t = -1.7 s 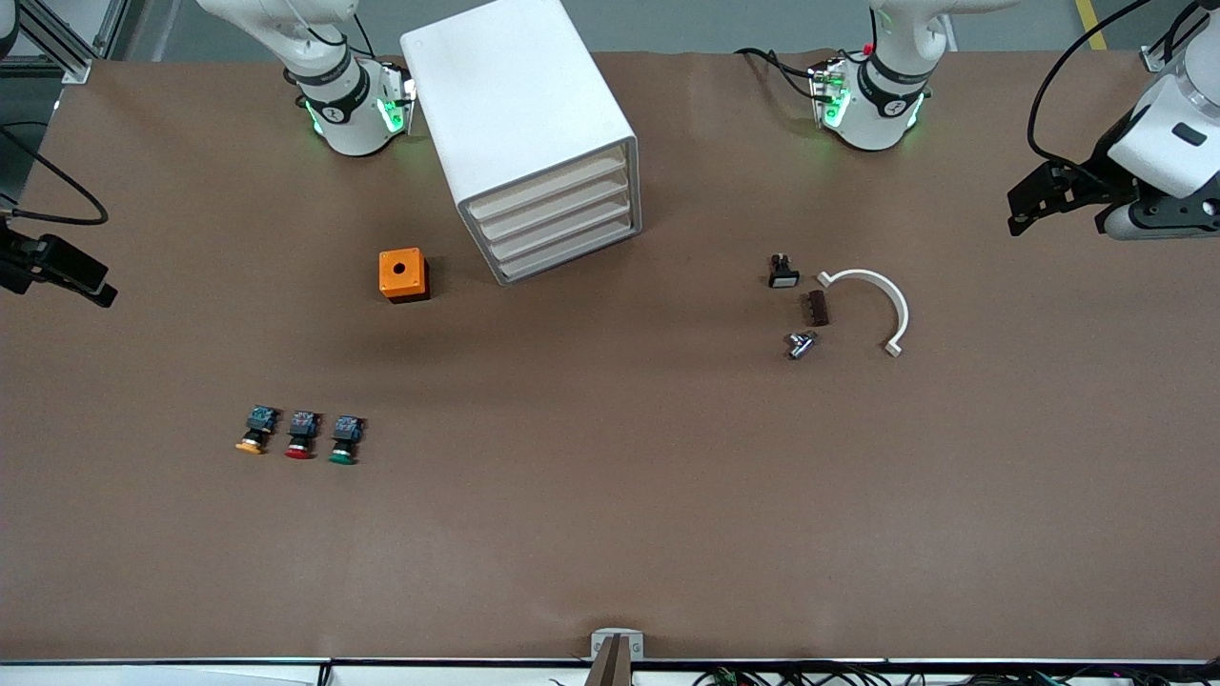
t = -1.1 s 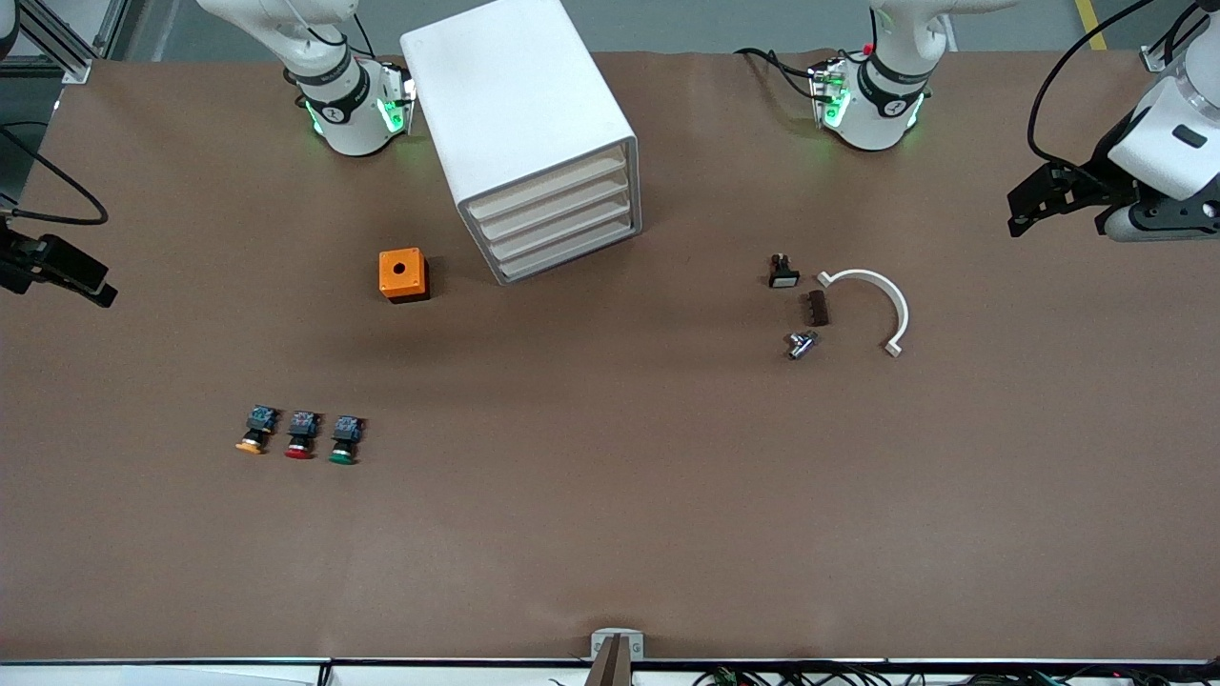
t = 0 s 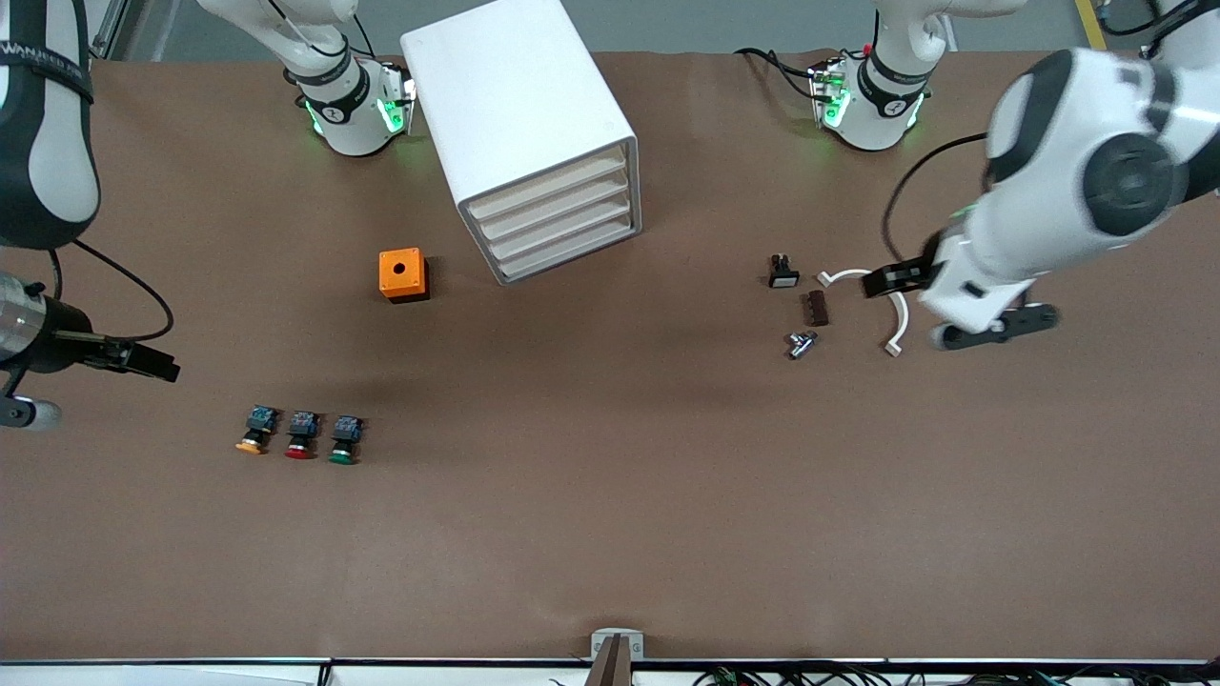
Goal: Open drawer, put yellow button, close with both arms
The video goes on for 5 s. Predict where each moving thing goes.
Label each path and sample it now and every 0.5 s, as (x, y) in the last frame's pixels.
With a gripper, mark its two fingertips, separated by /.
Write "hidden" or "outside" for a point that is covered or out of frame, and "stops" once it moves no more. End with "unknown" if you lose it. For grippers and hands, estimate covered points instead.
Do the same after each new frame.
yellow push button: (257, 429) (257, 429) (257, 429) (257, 429) (257, 429) (257, 429) (248, 438) (245, 438) (268, 428) (292, 414) (320, 392)
white cabinet drawer: (520, 120) (520, 120) (520, 120) (520, 120) (520, 120) (520, 120) (520, 120) (522, 124) (531, 144) (543, 176) (555, 201)
robot's left gripper: (873, 290)/(937, 275) (711, 291)/(757, 251) (640, 270)/(664, 219) (605, 230)/(613, 181) (601, 208)/(603, 166) (589, 181)/(592, 151) (583, 162)/(585, 150) (582, 162)/(583, 155) (589, 180)/(590, 172) (600, 214)/(601, 206) (616, 242)/(617, 231)
robot's right gripper: (106, 361)/(172, 373) (163, 384)/(222, 395) (203, 413)/(254, 425) (223, 406)/(269, 419) (239, 406)/(276, 416) (251, 410)/(271, 415) (244, 418)/(264, 423) (241, 418)/(262, 423) (265, 404)/(285, 410) (292, 389)/(313, 398) (324, 365)/(344, 377)

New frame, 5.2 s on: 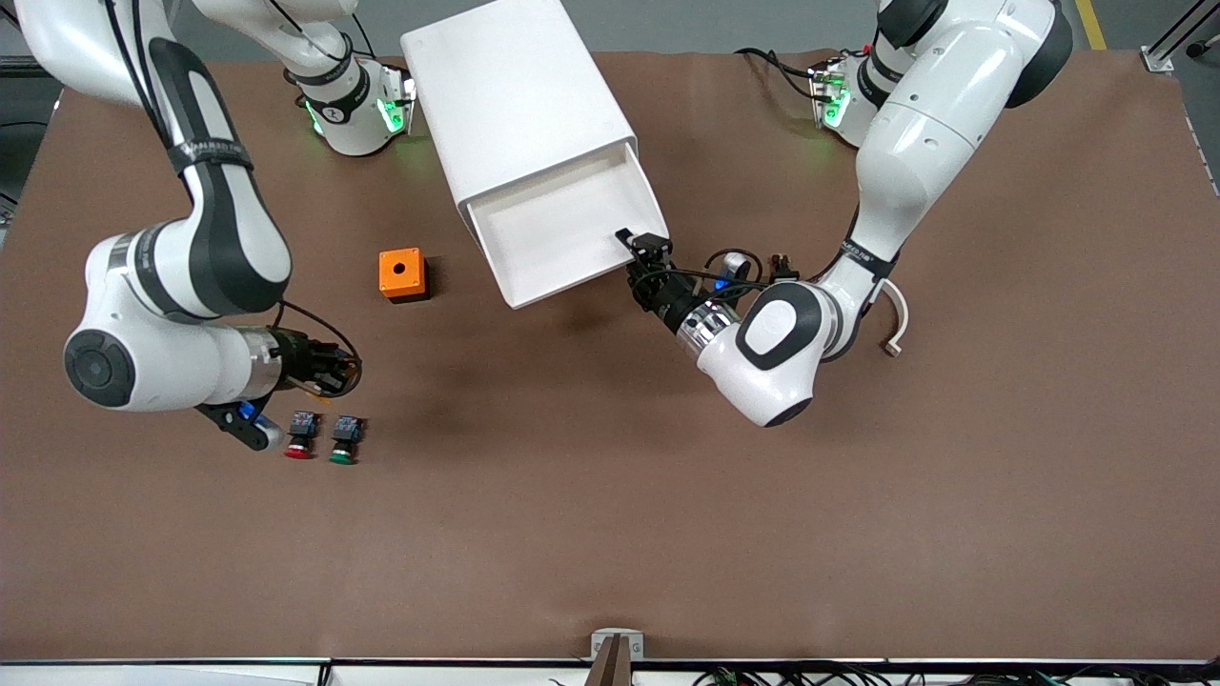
yellow push button: (332, 375) (374, 331) (442, 290) (514, 261) (557, 258) (578, 259) (579, 261) (579, 260) (573, 252) (568, 244) (556, 211)
white cabinet drawer: (557, 206) (557, 208) (557, 208) (557, 208) (557, 208) (557, 208) (557, 208) (556, 207) (554, 201) (552, 194) (536, 157)
robot's left gripper: (617, 246)/(618, 231) (618, 267)/(626, 225) (620, 289)/(642, 239) (645, 314)/(680, 265) (656, 351)/(696, 308) (657, 364)/(706, 329) (637, 359)/(690, 330) (611, 341)/(665, 317) (588, 319)/(641, 297) (566, 292)/(619, 272) (535, 251)/(586, 231)
robot's right gripper: (336, 349)/(357, 362) (386, 302)/(407, 319) (460, 259)/(478, 279) (531, 234)/(545, 257) (587, 236)/(598, 258) (585, 224)/(605, 265) (512, 259)/(542, 308) (357, 323)/(406, 359) (207, 354)/(268, 372) (92, 351)/(163, 354) (56, 326)/(134, 329)

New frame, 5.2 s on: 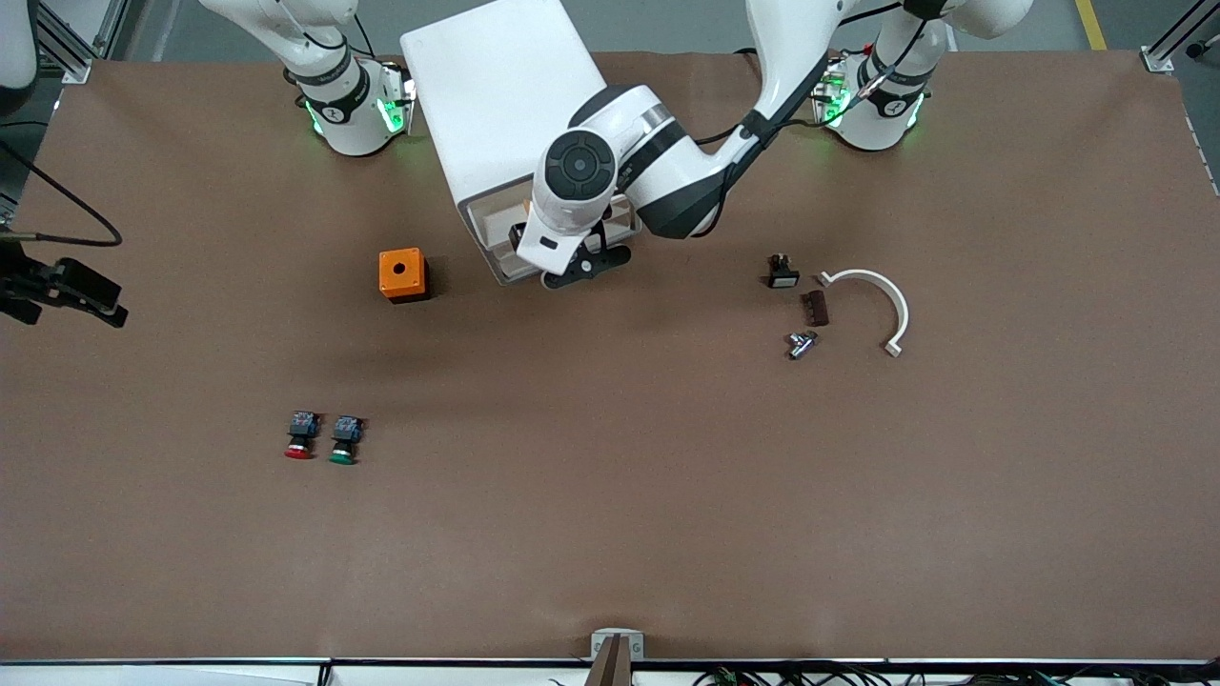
robot's left gripper: (530, 240)/(581, 222) (520, 223)/(570, 204) (517, 217)/(567, 198) (514, 214)/(564, 194) (522, 236)/(571, 214) (600, 325)/(647, 294) (650, 361)/(693, 324) (716, 361)/(765, 326) (856, 304)/(920, 289) (969, 266)/(1037, 261) (988, 254)/(1058, 253)
robot's right gripper: (40, 316)/(120, 319) (20, 298)/(104, 302) stops

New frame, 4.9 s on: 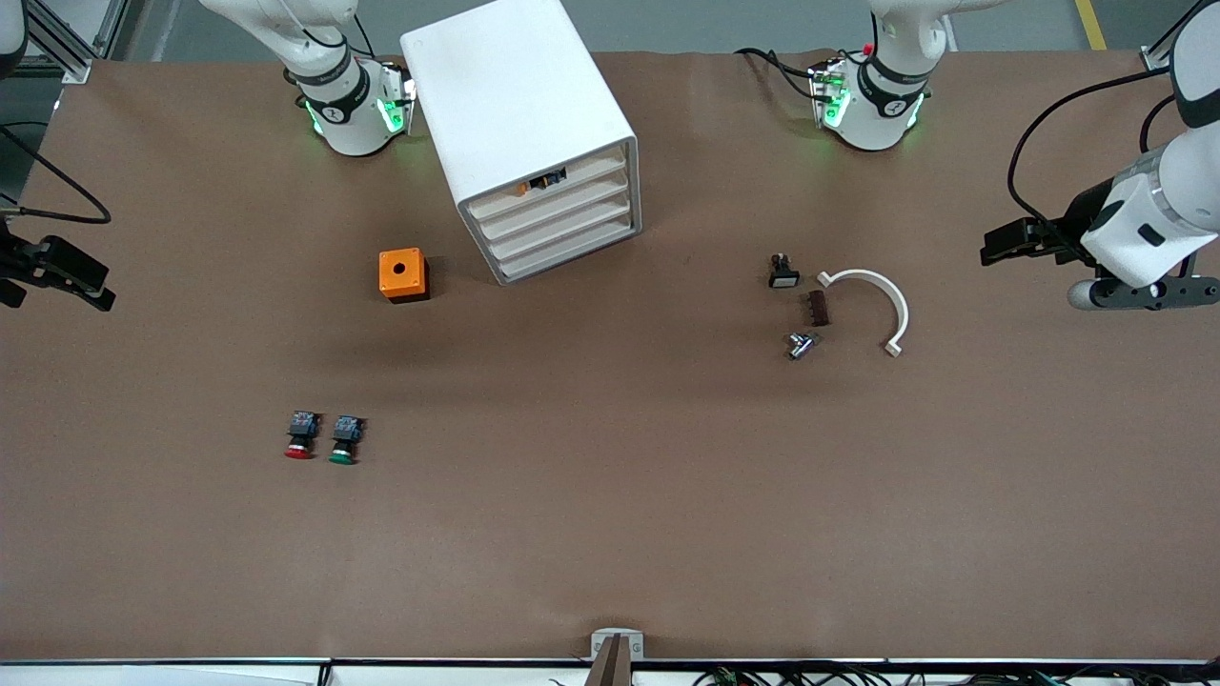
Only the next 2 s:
robot's left gripper: (985, 258)/(1054, 257) (978, 249)/(1048, 250) (976, 250)/(1046, 251) (992, 253)/(1065, 253) (1011, 245)/(1089, 246)

